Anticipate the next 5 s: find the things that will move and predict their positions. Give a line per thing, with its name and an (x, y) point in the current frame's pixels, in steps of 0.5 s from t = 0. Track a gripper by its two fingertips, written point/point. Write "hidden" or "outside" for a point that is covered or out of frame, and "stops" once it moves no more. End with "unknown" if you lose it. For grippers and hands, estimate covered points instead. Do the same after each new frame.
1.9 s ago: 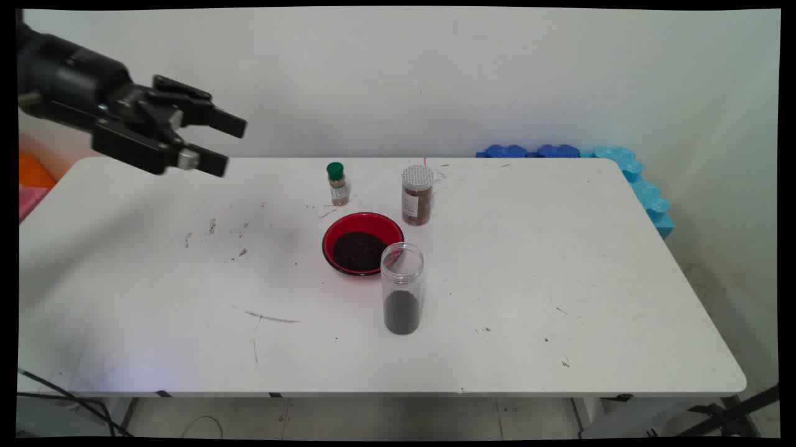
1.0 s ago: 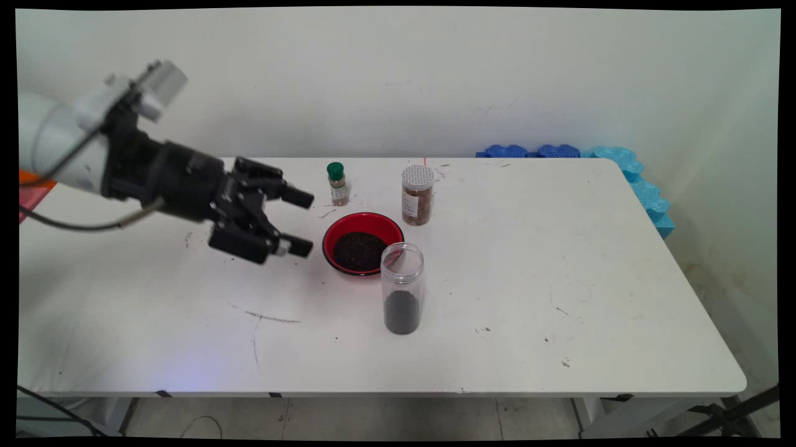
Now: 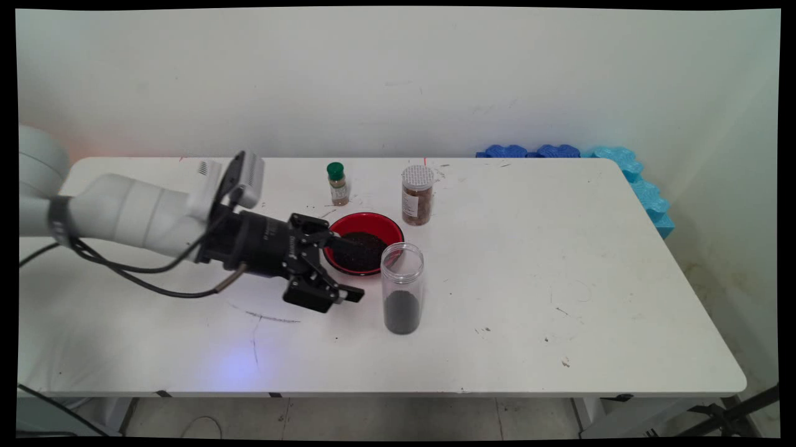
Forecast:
clear plastic jar with dark grains: (402, 288) (402, 288) (402, 288) (403, 287) (404, 287) (395, 276) (386, 265) (375, 254) (356, 246) stops
black two-finger gripper: (363, 296)/(356, 246) (383, 298)/(375, 250) (399, 299)/(392, 252) (409, 296)/(402, 256) (419, 292)/(412, 261) (409, 274)/(402, 247) (399, 257)/(393, 234) (387, 239)/(382, 222) (367, 219)/(364, 214) (368, 211)/(361, 218) (368, 205)/(357, 224)

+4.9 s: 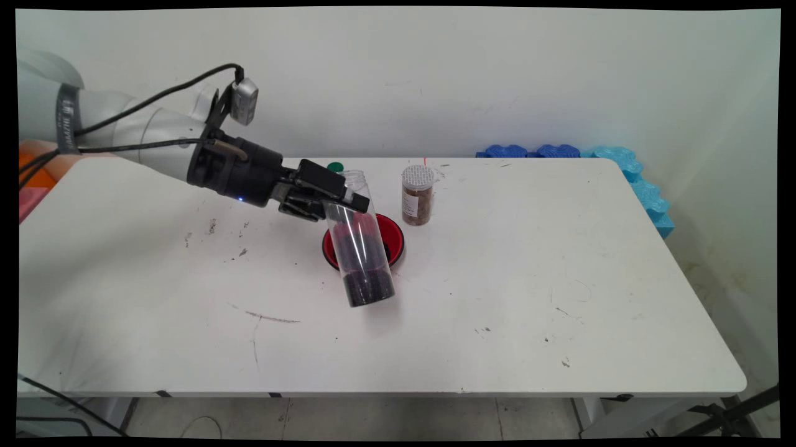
clear plastic jar with dark grains: (357, 240) (358, 244) (360, 247) (364, 248) (370, 245) (379, 237) (387, 228) (394, 220) (399, 214) stops
black two-finger gripper: (368, 205)/(358, 222) (365, 208)/(353, 234) (363, 209)/(349, 243) (363, 210)/(347, 249) (368, 210)/(352, 250) (374, 206)/(358, 247) (379, 201)/(365, 242) (384, 196)/(372, 237) (388, 193)/(378, 233) (391, 193)/(383, 231) (392, 190)/(383, 227)

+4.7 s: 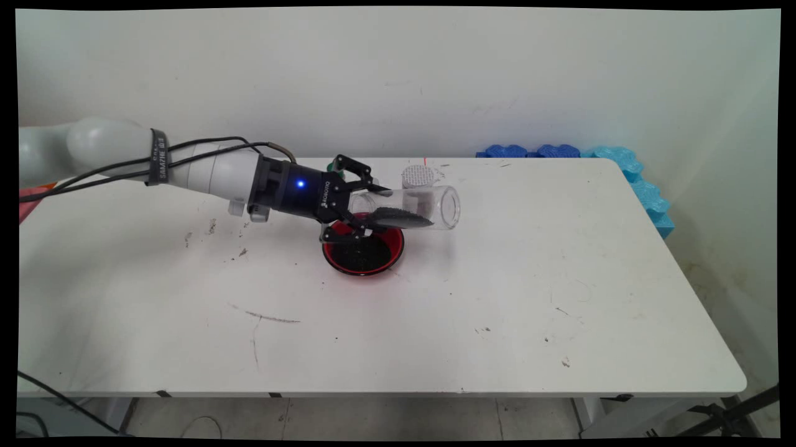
clear plastic jar with dark grains: (404, 207) (402, 210) (401, 213) (399, 215) (395, 215) (392, 214) (390, 211) (390, 203) (391, 190) (399, 176) (410, 174)
black two-finger gripper: (392, 192)/(384, 230) (392, 189)/(383, 226) (393, 186)/(382, 223) (393, 183)/(381, 218) (394, 182)/(381, 212) (394, 180)/(383, 205) (395, 178)/(386, 196) (398, 172)/(390, 181) (400, 161)/(396, 160) (410, 158)/(404, 146) (423, 165)/(417, 144)

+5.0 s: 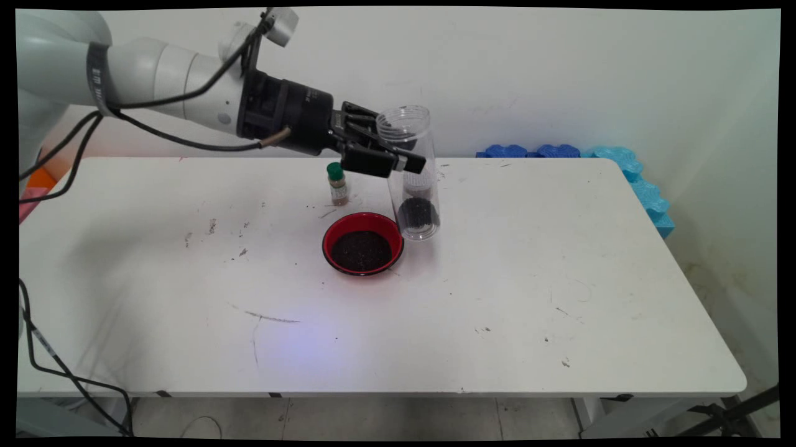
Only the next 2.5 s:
clear plastic jar with dark grains: (410, 174) (418, 204) (426, 234) (422, 264) (417, 282) (415, 289)
black two-finger gripper: (423, 165)/(417, 144) (432, 197)/(424, 170) (440, 228)/(432, 195) (437, 263)/(430, 230) (432, 284)/(426, 252) (430, 291)/(424, 260)

